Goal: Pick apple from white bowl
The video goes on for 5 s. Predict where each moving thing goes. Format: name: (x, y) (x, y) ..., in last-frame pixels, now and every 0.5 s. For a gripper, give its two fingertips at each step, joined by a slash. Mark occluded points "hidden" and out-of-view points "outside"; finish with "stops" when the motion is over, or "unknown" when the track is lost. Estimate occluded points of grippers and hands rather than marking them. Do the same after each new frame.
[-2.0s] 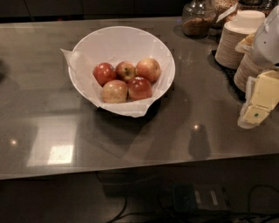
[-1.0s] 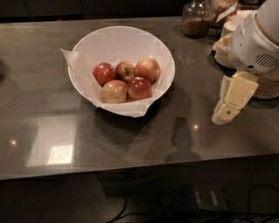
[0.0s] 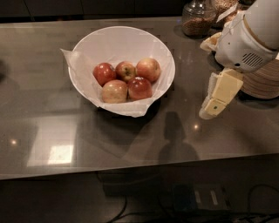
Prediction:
robot gripper: (204, 116)/(201, 46) (189, 110)/(186, 45) (175, 105)/(172, 51) (166, 98)/(162, 55) (164, 91)/(159, 51) (162, 84)/(157, 47) (158, 74)/(153, 40) (157, 70)/(150, 30) (160, 73)/(150, 20) (157, 71)/(148, 26) (154, 68)/(147, 31)

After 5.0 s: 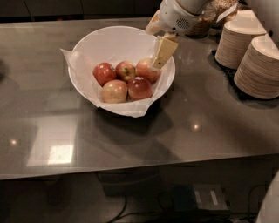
red-yellow apple: (148, 70) (148, 70) (148, 70) (148, 70) (147, 71) (147, 71) (146, 71) (146, 71) (146, 72) (146, 70) (149, 61)
robot gripper: (154, 68)/(147, 31) (151, 68)/(146, 39) (150, 72)/(145, 44) (149, 77)/(144, 50) (149, 81)/(143, 54) (149, 81)/(143, 56) (149, 81)/(142, 56) (148, 80)/(142, 58) (149, 82)/(142, 62) (148, 80)/(142, 60) (151, 72)/(145, 50)

